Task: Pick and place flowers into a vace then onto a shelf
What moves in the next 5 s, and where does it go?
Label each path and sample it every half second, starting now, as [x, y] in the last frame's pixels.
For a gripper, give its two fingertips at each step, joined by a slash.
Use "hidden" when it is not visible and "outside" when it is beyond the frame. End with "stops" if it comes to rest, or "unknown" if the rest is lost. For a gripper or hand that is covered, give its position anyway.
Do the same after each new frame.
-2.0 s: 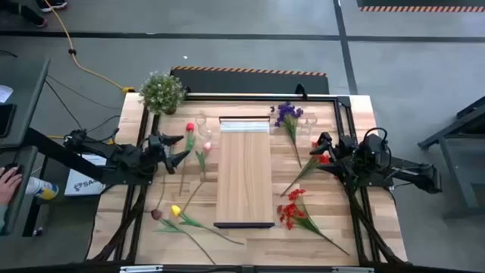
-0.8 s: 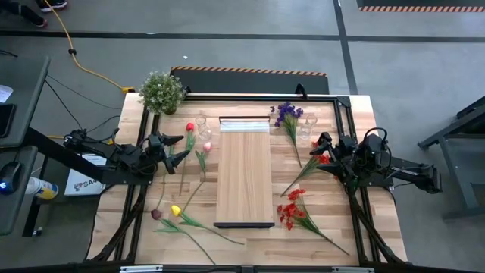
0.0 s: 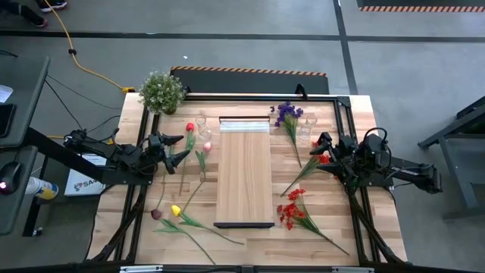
robot's left gripper: [183, 137]/[189, 152] [183, 137]/[189, 152] [181, 133]/[182, 143] [167, 120]/[163, 130] [167, 117]/[166, 129] [160, 141]/[170, 150] [157, 157]/[172, 165] [161, 161]/[178, 168] [163, 163]/[180, 171] [161, 166]/[178, 173] [161, 171]/[178, 175]
robot's right gripper: [318, 167]/[310, 154] [318, 166]/[310, 153] [340, 153]/[333, 138] [344, 147]/[338, 131] [354, 146]/[345, 130] [358, 142]/[350, 127] [358, 142]/[350, 127] [358, 138]/[350, 123] [357, 138]/[349, 124] [353, 138]/[345, 124] [351, 138]/[343, 125]

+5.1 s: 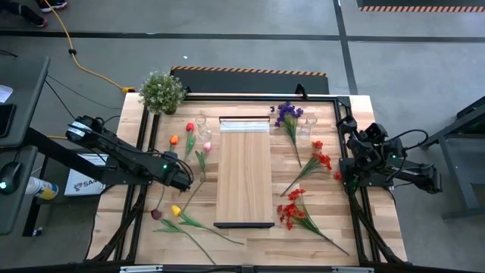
red tulip: [186, 155] [186, 155] [186, 155] [186, 155] [186, 155] [186, 155] [186, 156] [181, 143] [183, 127] [196, 105] [197, 86]
robot's left gripper: [161, 171]/[178, 175] [165, 170]/[183, 175] [173, 166]/[190, 170] [176, 167]/[190, 169] [181, 167]/[188, 167] [185, 167]/[186, 167] [183, 169]/[184, 169] [177, 158]/[177, 158] [180, 142]/[181, 143] [193, 126]/[193, 126] [194, 110]/[194, 110]

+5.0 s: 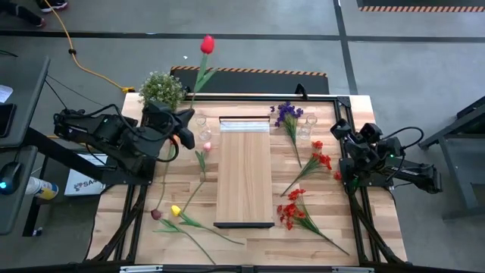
red tulip: [197, 86] [180, 73] [181, 64] [199, 68] [219, 61] [224, 58] [219, 64] [200, 71] [195, 75] [198, 80] [204, 83]
robot's left gripper: [194, 110]/[194, 110] [180, 95]/[181, 95] [184, 83]/[185, 83] [200, 84]/[201, 85] [217, 72]/[218, 73] [219, 72]/[219, 72] [219, 81]/[219, 82] [200, 87]/[200, 87] [196, 93]/[196, 93] [199, 95]/[200, 96] [204, 98]/[204, 98]
robot's right gripper: [346, 143]/[336, 130] [345, 131]/[339, 119] [345, 125]/[340, 114] [345, 125]/[340, 114] [345, 125]/[340, 114] [344, 121]/[341, 110] [345, 116]/[343, 107] [344, 115]/[343, 106] [344, 115]/[343, 106] [344, 116]/[343, 107] [343, 120]/[341, 110]

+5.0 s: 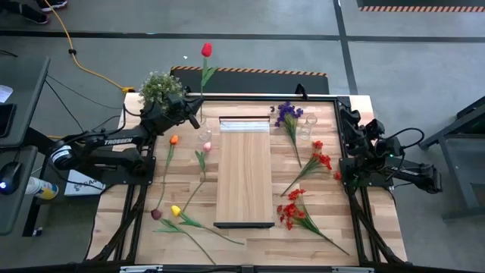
red tulip: [204, 83] [204, 89] [203, 94] [200, 99] [202, 101] [203, 104] stops
robot's left gripper: [204, 98]/[204, 98] [202, 105]/[202, 106] [202, 109]/[203, 110] [201, 108]/[202, 110] [201, 108]/[202, 110] [200, 107]/[203, 111] [197, 104]/[202, 110] [182, 97]/[184, 105] [188, 104]/[189, 110] [194, 137]/[198, 140] [196, 154]/[202, 157]

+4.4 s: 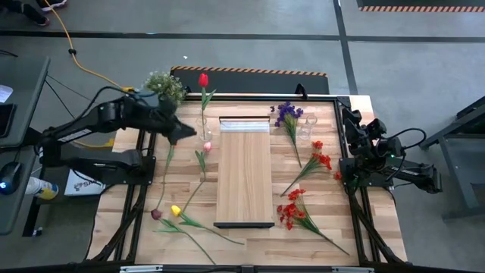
pink tulip: [199, 174] [199, 174] [199, 174] [199, 174] [199, 174] [199, 174] [199, 174] [200, 171] [199, 165] [196, 159] [192, 150]
robot's left gripper: [194, 131]/[197, 134] [198, 152]/[203, 155] [192, 154]/[198, 157] [194, 162]/[201, 164] [198, 163]/[204, 165] [200, 164]/[206, 166] [202, 163]/[206, 163] [205, 161]/[206, 161] [206, 157]/[207, 157] [202, 151]/[202, 151] [198, 142]/[198, 142]

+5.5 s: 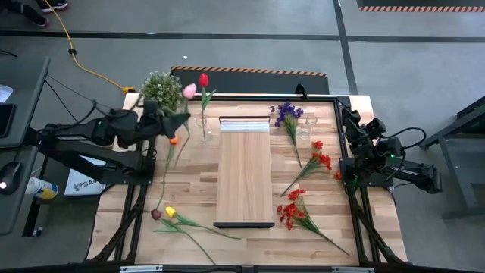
pink tulip: [185, 120] [187, 100] [189, 81] [184, 79] [177, 89] [179, 92] [183, 94] [183, 95] [179, 98] [184, 102] [192, 107]
robot's left gripper: [190, 114]/[190, 114] [181, 88]/[181, 88] [191, 70]/[191, 71] [198, 68]/[199, 69] [177, 84]/[178, 85] [181, 88]/[181, 88] [185, 87]/[185, 87] [185, 88]/[185, 88] [176, 94]/[177, 94] [185, 97]/[186, 97] [192, 100]/[193, 101]

